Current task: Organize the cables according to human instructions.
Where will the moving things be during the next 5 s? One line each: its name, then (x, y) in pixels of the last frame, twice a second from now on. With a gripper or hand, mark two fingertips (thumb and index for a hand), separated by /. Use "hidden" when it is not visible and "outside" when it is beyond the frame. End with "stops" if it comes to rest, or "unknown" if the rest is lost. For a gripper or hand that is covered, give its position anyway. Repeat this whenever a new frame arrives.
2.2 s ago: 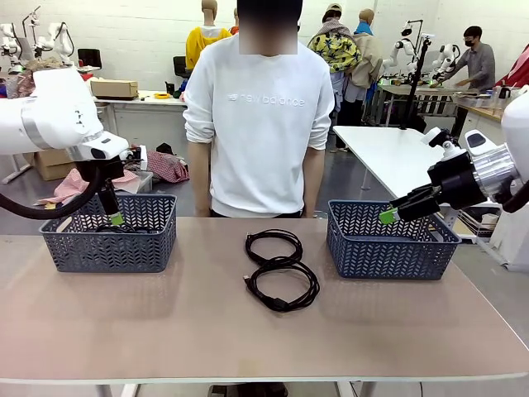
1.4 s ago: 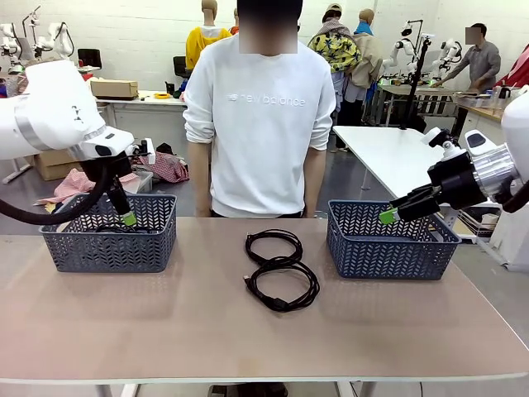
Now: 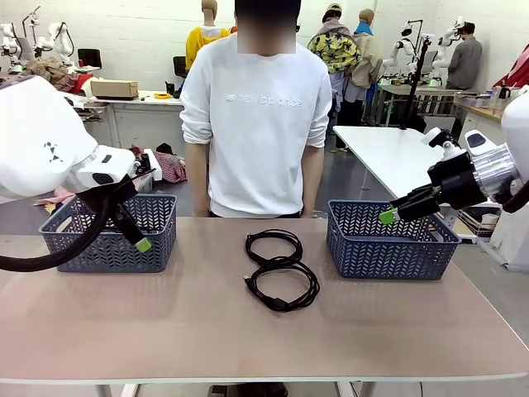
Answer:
hand on the right: (303, 223)/(306, 233) (304, 173)/(306, 181) (350, 185)/(362, 199) (348, 188)/(362, 201) (351, 188)/(366, 202) (354, 188)/(368, 201) (355, 189)/(369, 201) (357, 189)/(370, 201) (357, 189)/(370, 201) (357, 189)/(370, 201) outside
robot's right gripper: (392, 208)/(382, 219) (392, 208)/(382, 219) (392, 208)/(382, 219) (392, 208)/(382, 219) (392, 208)/(382, 219) (377, 219)/(364, 230) (352, 239)/(333, 252) (333, 246)/(311, 264) (332, 247)/(310, 264) (332, 247)/(309, 265) (311, 255)/(285, 272)

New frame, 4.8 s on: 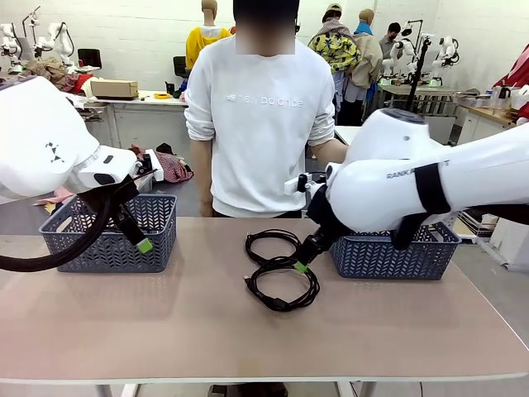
coiled black cable with thick plug: (283, 286) (283, 286) (283, 286) (283, 286) (283, 286) (283, 286) (283, 286) (282, 287) (280, 287) (274, 292) (301, 258)
hand on the right: outside outside (356, 184)/(368, 198) (356, 184)/(369, 198) (356, 184)/(369, 198) (356, 184)/(368, 198) (355, 184)/(368, 198) (355, 184)/(368, 198) (355, 184)/(367, 198) (324, 181)/(329, 191) outside
robot's right gripper: (322, 253)/(298, 271) (296, 260)/(269, 277) (288, 269)/(262, 287) (278, 283)/(252, 300) (277, 289)/(251, 306) (274, 291)/(247, 308) (268, 297)/(253, 306) (262, 300)/(259, 302) (261, 301)/(258, 302) (255, 306)/(252, 308) (287, 286)/(286, 289)

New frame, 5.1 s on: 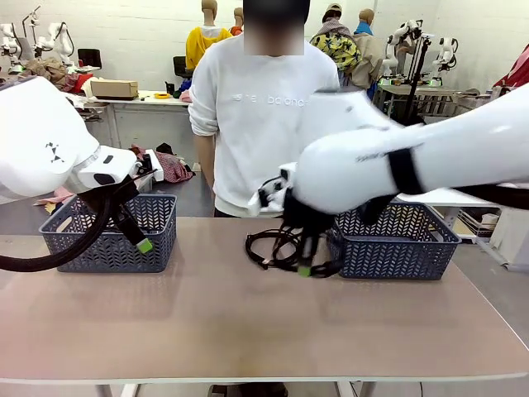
coiled black cable with thick plug: (307, 251) (369, 208) (377, 201) (376, 203) (376, 205) (381, 203) (377, 206) (373, 235) (372, 242) (372, 246) (372, 246)
robot's right gripper: (300, 276)/(299, 279) (371, 234)/(372, 237) (382, 223)/(383, 226) (381, 224)/(382, 227) (381, 226)/(381, 228) (384, 222)/(385, 225) (381, 223)/(382, 226) (378, 219)/(382, 229) (378, 210)/(385, 229) stops

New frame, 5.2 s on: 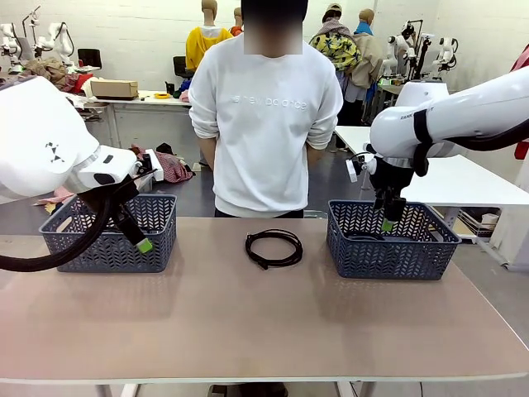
hand on the right: outside outside outside outside outside (328, 175)/(330, 184) (358, 176)/(371, 190) stops
robot's right gripper: (379, 211)/(386, 229) (376, 211)/(374, 227) (353, 211)/(342, 229) (341, 219)/(329, 240) (342, 219)/(330, 240) (342, 219)/(330, 240) (342, 219)/(330, 240) (342, 219)/(330, 240) (334, 215)/(320, 234) (304, 210)/(287, 225) (289, 218)/(272, 233)

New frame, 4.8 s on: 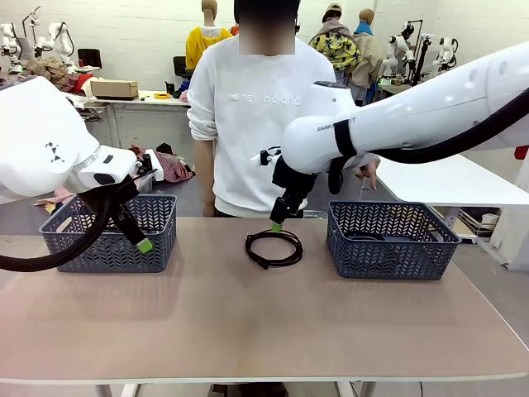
robot's right gripper: (293, 215)/(275, 231) (286, 221)/(268, 236) (286, 220)/(269, 236) (282, 224)/(264, 239) (266, 235)/(245, 247) (262, 242)/(240, 252) (261, 249)/(239, 259) (261, 250)/(239, 260) (262, 250)/(239, 261) (258, 256)/(244, 262) (253, 257)/(248, 259)

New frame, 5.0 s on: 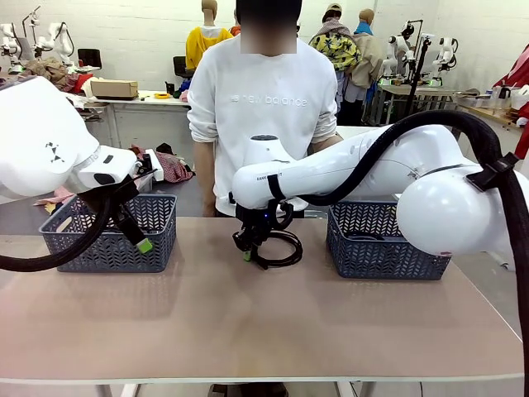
coiled black cable: (275, 249) (272, 243) (288, 229) (309, 213) (331, 201) (355, 207) (371, 211) (371, 217) (370, 230) (369, 236) (369, 236)
robot's right gripper: (253, 257)/(248, 259) (253, 254)/(250, 256) (260, 238)/(258, 241) (298, 224)/(298, 227) (339, 217)/(340, 219) (367, 226)/(368, 229) (381, 228)/(382, 230) (380, 224)/(383, 228) (379, 218)/(384, 230) (378, 213)/(387, 230) (378, 212)/(387, 229)

